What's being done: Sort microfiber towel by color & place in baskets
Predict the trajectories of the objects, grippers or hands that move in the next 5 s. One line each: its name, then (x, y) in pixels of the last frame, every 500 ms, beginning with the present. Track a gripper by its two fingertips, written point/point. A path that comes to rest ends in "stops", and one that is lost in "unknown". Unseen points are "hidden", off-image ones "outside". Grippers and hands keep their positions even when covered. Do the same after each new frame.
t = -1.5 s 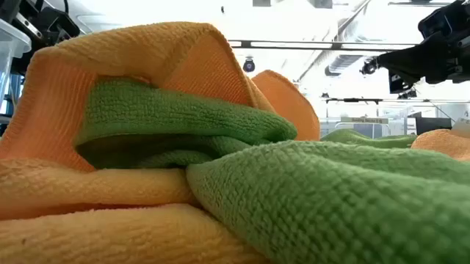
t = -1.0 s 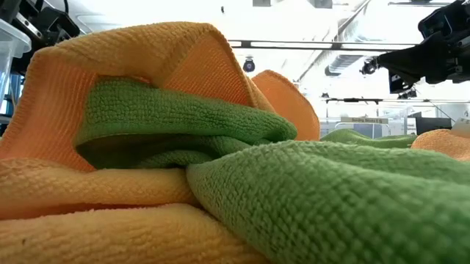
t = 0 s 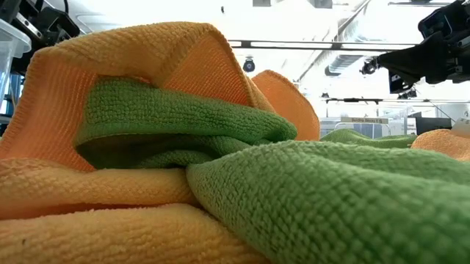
orange microfiber towel: (158, 99) (158, 99) (158, 99) (158, 99) (158, 99) (158, 99) (158, 99) (158, 99) (158, 99) (159, 100) (214, 79)
robot's right gripper: (378, 63)/(378, 63) (378, 63)/(378, 63) (377, 63)/(377, 63) (372, 41)/(372, 41) (331, 18)/(331, 19) (283, 4)/(283, 4) (266, 55)/(268, 58) (215, 110)/(215, 110) (208, 163)/(208, 157) (207, 112)/(207, 113) outside

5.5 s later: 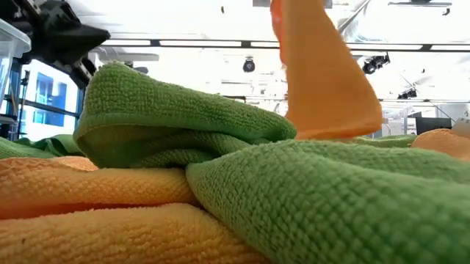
orange microfiber towel: (325, 72) (327, 57) (329, 43) (371, 21) (358, 21) (350, 61) (342, 102) (340, 118) (340, 129) (340, 135) (340, 135)
orange microfiber towel: hidden hidden (292, 130) (291, 142) stops
robot's left gripper: (108, 37)/(108, 37) (112, 56)/(112, 56) (119, 61)/(119, 61) (123, 64)/(123, 64) (124, 63)/(124, 63) (124, 63)/(124, 63) (124, 64)/(124, 64) (124, 64)/(124, 64) (125, 65)/(125, 65) (125, 67)/(125, 67) (124, 75)/(124, 75)
robot's right gripper: outside outside outside outside outside outside (339, 60)/(339, 60) (340, 111)/(340, 111) (347, 145)/(347, 145) (338, 138)/(344, 139) (344, 82)/(354, 83)

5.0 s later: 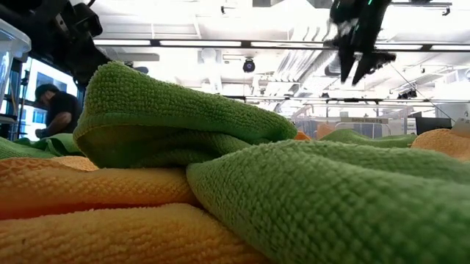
green microfiber towel: (59, 149) (59, 149) (59, 149) (59, 149) (59, 149) (60, 148) (71, 140) (105, 105) (138, 71) (140, 41) (66, 25)
robot's left gripper: (124, 75)/(124, 75) (131, 60)/(131, 60) (150, 31)/(150, 31) (166, 56)/(167, 56) (167, 104)/(167, 100) (146, 146)/(146, 147) (162, 110)/(162, 110) (174, 17)/(174, 16) outside outside outside
robot's right gripper: (344, 82)/(354, 83) (357, 34)/(367, 40) (350, 24)/(359, 31) (350, 19)/(359, 26) (351, 20)/(359, 26) (351, 20)/(359, 26) (352, 21)/(361, 27) (355, 49)/(364, 55) (373, 57)/(383, 66) (374, 55)/(381, 63) (376, 55)/(380, 63)

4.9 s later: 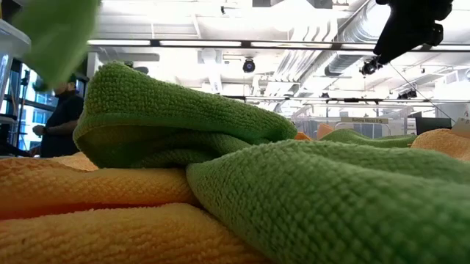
green microfiber towel: (57, 28) (103, 11) hidden hidden hidden hidden hidden hidden hidden hidden hidden
robot's left gripper: outside outside outside outside outside outside outside outside (83, 3)/outside (116, 24)/(115, 17) (117, 47)/(116, 41)
robot's right gripper: (376, 55)/(380, 63) (375, 54)/(379, 62) (369, 53)/(374, 60) (367, 52)/(373, 60) (365, 52)/(371, 59) (365, 52)/(371, 59) (365, 52)/(371, 59) (369, 52)/(375, 60) (343, 26)/(348, 38) (282, 39)/(289, 50) (261, 89)/(270, 94)

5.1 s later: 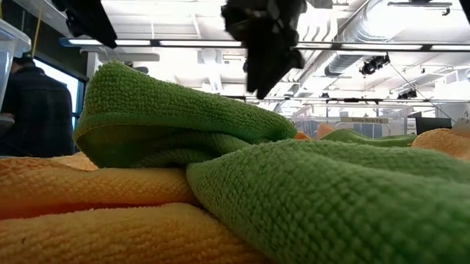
orange microfiber towel: (291, 142) (291, 142) (289, 144) (279, 95) (314, 62) (343, 64) (340, 91) (342, 119) (344, 133) stops
robot's left gripper: (116, 47)/(115, 40) (116, 45)/(114, 40) (112, 45)/(108, 37) (112, 44)/(109, 37) (127, 41)/(125, 34) (171, 44)/(172, 38) (191, 44)/(195, 37) stops
robot's right gripper: (252, 94)/(261, 100) (241, 159)/(252, 158) (249, 180)/(250, 180) (259, 64)/(259, 64) (322, 21)/(322, 21) (355, 21)/(355, 21) (344, 60)/(344, 60) (340, 112)/(340, 112) (345, 145)/(345, 145) (341, 126)/(350, 127) (352, 81)/(359, 83)

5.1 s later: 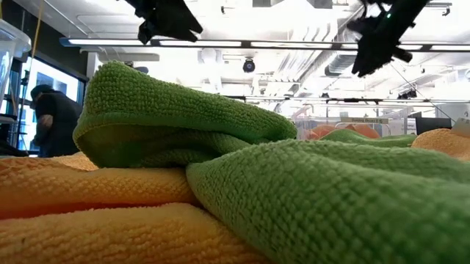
green microfiber towel: hidden hidden hidden hidden hidden hidden (168, 51) (109, 41) (48, 33) (21, 50) hidden
robot's left gripper: (196, 40)/(200, 33) (222, 56)/(226, 50) (218, 105)/(225, 103) (204, 134)/(211, 135) (204, 144)/(206, 144) (202, 80)/(202, 80) outside outside outside outside outside
robot's right gripper: (354, 74)/(359, 77) (363, 65)/(364, 66) (364, 65)/(364, 66) (364, 66)/(365, 66) (364, 66)/(365, 66) (364, 66)/(365, 66) (362, 64)/(363, 65) (339, 54)/(339, 54) (321, 60)/(321, 60) (306, 68)/(306, 68) (302, 66)/(302, 66)

